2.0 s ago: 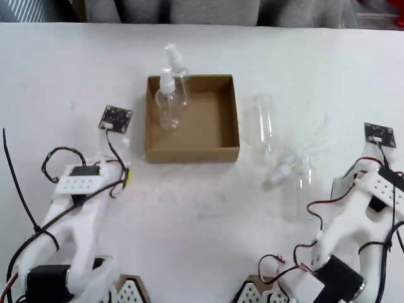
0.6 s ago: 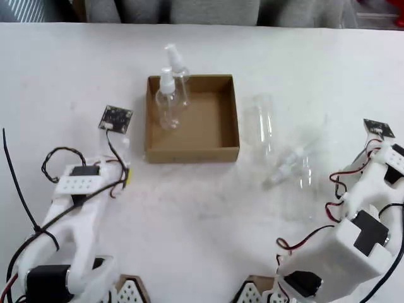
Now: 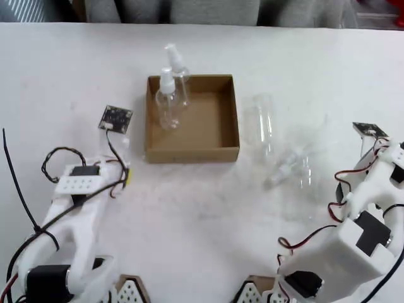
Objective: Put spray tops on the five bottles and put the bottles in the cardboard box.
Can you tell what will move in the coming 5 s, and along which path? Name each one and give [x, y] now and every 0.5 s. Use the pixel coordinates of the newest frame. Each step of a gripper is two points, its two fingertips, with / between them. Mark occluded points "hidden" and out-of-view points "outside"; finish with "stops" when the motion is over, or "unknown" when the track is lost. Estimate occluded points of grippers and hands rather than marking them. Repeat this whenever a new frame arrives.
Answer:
clear plastic bottle: hidden hidden hidden [351, 184] [341, 155] [333, 99] [310, 114] [243, 138] [207, 158] [193, 173] [187, 180]
white spray top: [122, 155] [122, 155] [122, 155] [122, 155] [122, 155] [122, 155] [122, 155] hidden hidden [157, 52] [174, 57]
left gripper: [117, 166]/[128, 168] [117, 166]/[128, 168] [117, 166]/[128, 168] [117, 166]/[128, 168] [117, 166]/[128, 168] [117, 166]/[128, 168] [117, 166]/[128, 168] [97, 124]/[111, 126] [104, 83]/[124, 84] [131, 43]/[159, 44] [166, 30]/[194, 33]
right gripper: [339, 201]/[366, 207] [336, 202]/[360, 209] [338, 190]/[364, 197] [340, 178]/[367, 184] [332, 139]/[362, 141] [329, 70]/[357, 73] [294, 99]/[324, 98] [227, 127]/[261, 121] [190, 149]/[222, 138] [172, 167]/[200, 151] [165, 175]/[192, 158]

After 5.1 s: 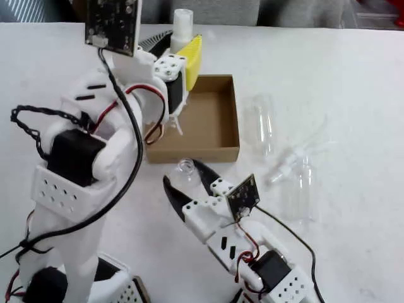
white spray top: [180, 58] [193, 87] [191, 90] [195, 95] [195, 107] [186, 95] [185, 96] [186, 99] [186, 98] [190, 110] [193, 131]
left gripper: [174, 31]/[201, 35] [189, 59]/[215, 63] [188, 63]/[213, 68] [194, 69]/[218, 74] [194, 80]/[217, 88] [182, 67]/[208, 74] [182, 69]/[208, 77] [185, 72]/[210, 81] [187, 70]/[211, 78] [189, 89]/[212, 96] [188, 119]/[210, 125]

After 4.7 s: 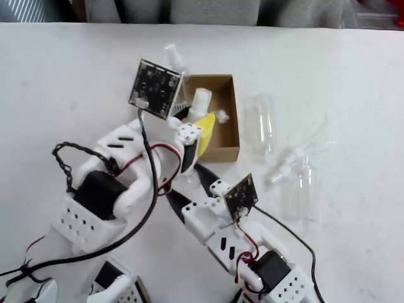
clear plastic bottle: [187, 182] [189, 181] [187, 181] [187, 182] [188, 182] [190, 181] [194, 177] [198, 174] [201, 163] [195, 153] [186, 145]
white spray top: [194, 121] [191, 138] [189, 150] [190, 160] [191, 166] [191, 165] [196, 161] [201, 158] [210, 149] [214, 145] [205, 139]
left gripper: [192, 105]/[214, 112] [186, 128]/[207, 134] [184, 140]/[205, 150] [182, 151]/[204, 162] [186, 157]/[206, 168] [184, 155]/[206, 164] [161, 145]/[183, 153] [138, 136]/[160, 142] [119, 145]/[130, 148] [109, 157]/[113, 158] [106, 160]/[110, 161]
right gripper: [165, 179]/[192, 162] [168, 177]/[195, 160] [166, 177]/[194, 161] [166, 179]/[194, 162] [167, 178]/[194, 162] [170, 176]/[198, 160] [175, 172]/[203, 158] [180, 167]/[209, 155] [185, 153]/[211, 141] [183, 144]/[207, 129] [175, 136]/[199, 121]

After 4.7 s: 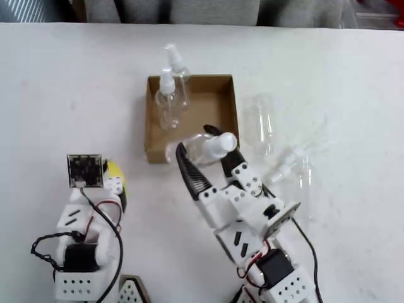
clear plastic bottle: [190, 150] [184, 141] [178, 132] [172, 123] [172, 128] [172, 129] [173, 128] stops
white spray top: [213, 146] [199, 134] [185, 122] [171, 110] [170, 116] [169, 117] [170, 116] [173, 113] stops
right gripper: [181, 143]/[205, 126] [171, 132]/[196, 117] [162, 121]/[187, 107] [152, 110]/[178, 98] [153, 117]/[175, 104] [153, 118]/[174, 106] [156, 119]/[179, 105] [158, 119]/[186, 104] [158, 119]/[192, 103] [158, 115]/[198, 99] [162, 108]/[204, 93]

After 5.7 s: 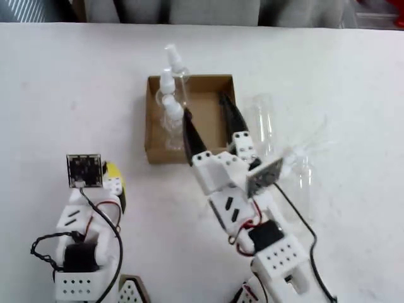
clear plastic bottle: [263, 126] [263, 126] [263, 126] [263, 126] [277, 126] [291, 125] [304, 124] hidden hidden [364, 206] [370, 211]
right gripper: [186, 108]/[223, 93] [251, 117]/[261, 114] [275, 108]/[281, 109] [263, 120]/[292, 117] [273, 119]/[300, 118] [283, 118]/[309, 118] [292, 117]/[318, 118] [329, 164]/[354, 168] [358, 206]/[382, 212] [354, 217]/[380, 219] [354, 220]/[383, 220]

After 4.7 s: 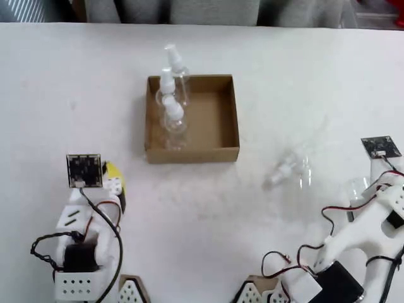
clear plastic bottle: [364, 206] [373, 215] [375, 218] [378, 221] [382, 222] [387, 220] [390, 215] [391, 207] [393, 197] hidden hidden
right gripper: [351, 219]/[379, 218] [357, 221]/[385, 222] [364, 242]/[389, 245] [372, 263]/[393, 267] [374, 264]/[394, 270] [376, 255]/[396, 263] [383, 251]/[400, 261] outside outside outside [381, 181]/[400, 191]

